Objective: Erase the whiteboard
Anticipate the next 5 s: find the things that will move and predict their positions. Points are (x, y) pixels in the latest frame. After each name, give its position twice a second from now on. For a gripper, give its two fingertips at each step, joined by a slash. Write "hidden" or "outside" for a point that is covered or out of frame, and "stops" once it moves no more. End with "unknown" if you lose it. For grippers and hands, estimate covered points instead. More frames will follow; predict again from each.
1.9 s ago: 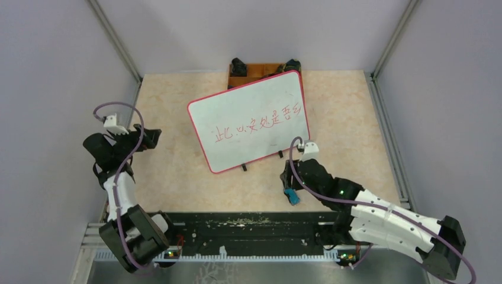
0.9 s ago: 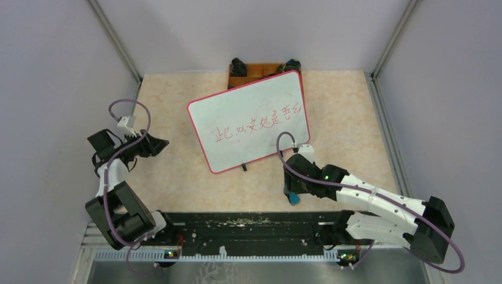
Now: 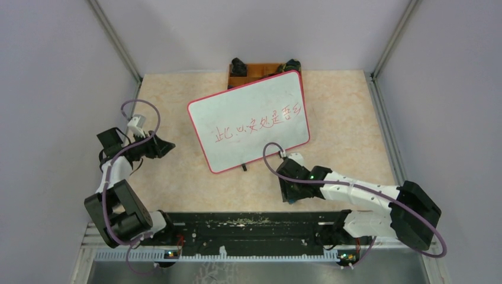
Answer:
blue eraser: (291, 196) (291, 196) (290, 195) (287, 166) (301, 137) (309, 127) (308, 128) (308, 130) (308, 129) (305, 125) (300, 107)
robot's left gripper: (166, 142)/(174, 144) (167, 143)/(175, 145) (167, 144)/(175, 145) (169, 145)/(176, 146) (175, 140)/(181, 143) (176, 129)/(181, 131) (188, 121)/(191, 125) (197, 111)/(199, 115) stops
robot's right gripper: (285, 197)/(296, 194) (286, 195)/(296, 193) (289, 193)/(291, 192) (287, 169)/(287, 169) (313, 131)/(313, 131) (314, 126)/(314, 126) (310, 128)/(311, 128) (311, 130)/(311, 130) (312, 129)/(312, 129) (308, 127)/(308, 127) (303, 108)/(303, 108)

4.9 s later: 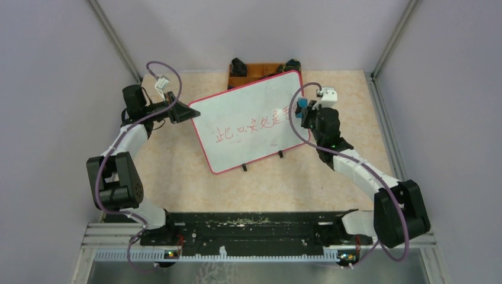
blue eraser: (301, 107) (296, 105) (279, 107) (250, 120) (239, 125) (261, 121) (266, 125) (251, 132) (240, 131) (253, 123) (281, 114)
robot's right gripper: (304, 109)/(304, 109) (298, 106)/(298, 106) (284, 108)/(284, 108) (252, 120)/(252, 120) (239, 125)/(239, 125) (274, 119)/(275, 119) (275, 120)/(275, 120) (249, 132)/(249, 132) (238, 129)/(238, 129) (253, 126)/(253, 126) (290, 110)/(290, 110)

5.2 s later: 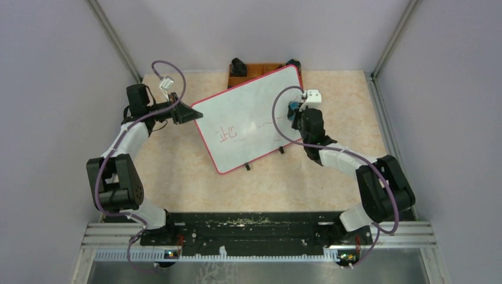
blue eraser: (293, 111) (281, 118) (253, 130) (269, 122) (294, 110) (294, 100) (286, 81) (290, 88) (300, 105) (300, 101) (294, 88)
robot's right gripper: (296, 111)/(296, 111) (282, 118)/(282, 118) (256, 130)/(256, 130) (274, 119)/(274, 119) (301, 110)/(301, 110) (296, 105)/(296, 105) (286, 80)/(286, 80) (295, 92)/(295, 92) (305, 107)/(305, 107) (303, 102)/(303, 102) (297, 87)/(297, 87)

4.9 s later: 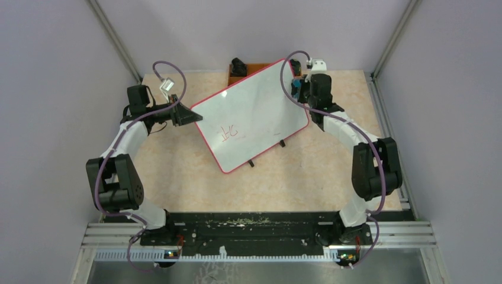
blue eraser: (296, 89) (291, 87) (283, 99) (294, 103) (290, 101) (288, 96) (295, 90) (278, 96) (232, 126) (223, 133) (242, 121)
robot's right gripper: (298, 89)/(298, 89) (294, 85)/(294, 85) (284, 99)/(284, 99) (293, 104)/(293, 104) (293, 104)/(293, 104) (288, 94)/(288, 94) (298, 91)/(298, 91) (279, 97)/(279, 97) (235, 127)/(235, 127) (225, 134)/(225, 134) (247, 120)/(247, 120)

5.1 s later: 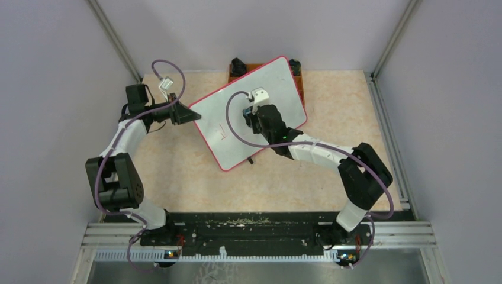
blue eraser: (249, 117) (221, 129) (210, 130) (238, 124) (221, 140) (223, 138) (247, 120) (223, 124) (238, 119) (295, 129) (310, 159)
robot's right gripper: (252, 117)/(252, 117) (224, 129)/(224, 129) (213, 129)/(213, 129) (251, 119)/(251, 119) (223, 141)/(223, 141) (229, 136)/(229, 136) (249, 120)/(249, 120) (214, 128)/(214, 128) (245, 116)/(245, 116) (315, 118)/(315, 118) (313, 161)/(313, 161)

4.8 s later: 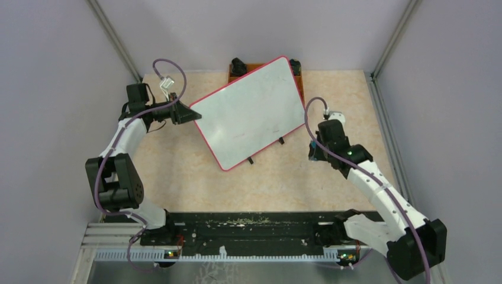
blue eraser: (314, 151) (304, 172) (297, 183) (295, 186) (293, 186) (293, 185) (294, 186) (294, 185) (286, 184) (288, 182) (291, 182)
robot's left gripper: (201, 115)/(201, 115) (201, 115)/(201, 115) (201, 115)/(201, 116) (201, 115)/(201, 116) (201, 115)/(201, 116) (197, 113)/(205, 119) (187, 106)/(199, 115) (152, 117)/(172, 121) (157, 128)/(177, 132) (158, 130)/(177, 135) (158, 134)/(177, 139)
robot's right gripper: (317, 150)/(317, 150) (306, 169)/(306, 169) (301, 183)/(301, 183) (296, 184)/(302, 184) (293, 184)/(301, 184) (296, 184)/(305, 184) (296, 184)/(305, 184) (297, 183)/(306, 183) (284, 184)/(293, 183) (291, 182)/(301, 181) (297, 180)/(307, 180)

